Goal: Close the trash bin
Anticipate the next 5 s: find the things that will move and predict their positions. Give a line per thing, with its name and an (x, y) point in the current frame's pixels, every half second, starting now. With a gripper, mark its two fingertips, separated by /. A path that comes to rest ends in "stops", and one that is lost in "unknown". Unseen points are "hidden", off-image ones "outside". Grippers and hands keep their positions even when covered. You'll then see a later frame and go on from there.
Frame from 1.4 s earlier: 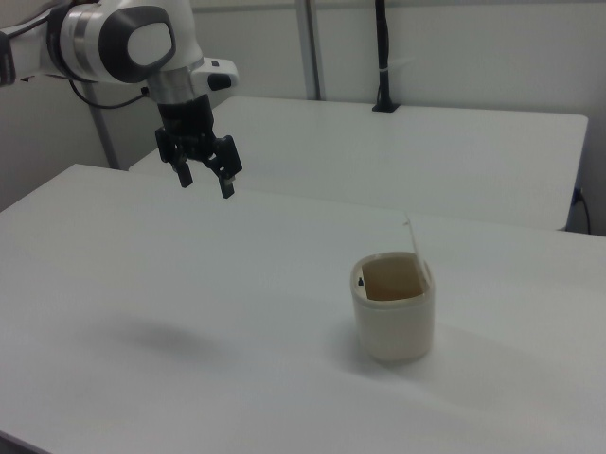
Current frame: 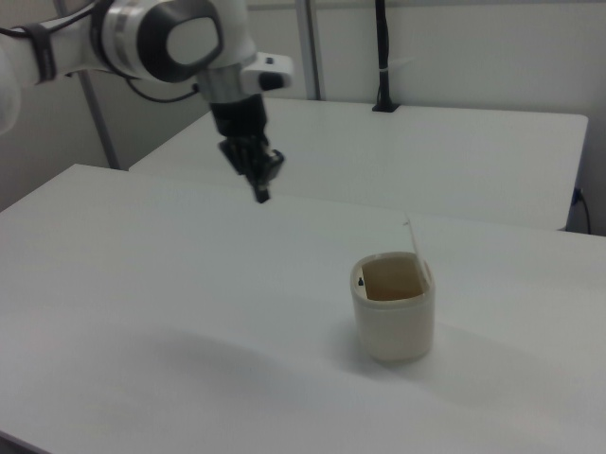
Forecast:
cream trash bin lid: (419, 253) (419, 253) (419, 253) (415, 256) (405, 264) (396, 271) (391, 276) stops
gripper: (264, 200)/(264, 200) (363, 195)/(363, 194) (421, 194)/(421, 194) (431, 214)/(431, 214) (425, 235)/(425, 235) (387, 259)/(387, 259) (370, 274)/(370, 274) (372, 268)/(372, 267) (319, 219)/(315, 218) (237, 201)/(205, 193) (217, 197)/(179, 188)

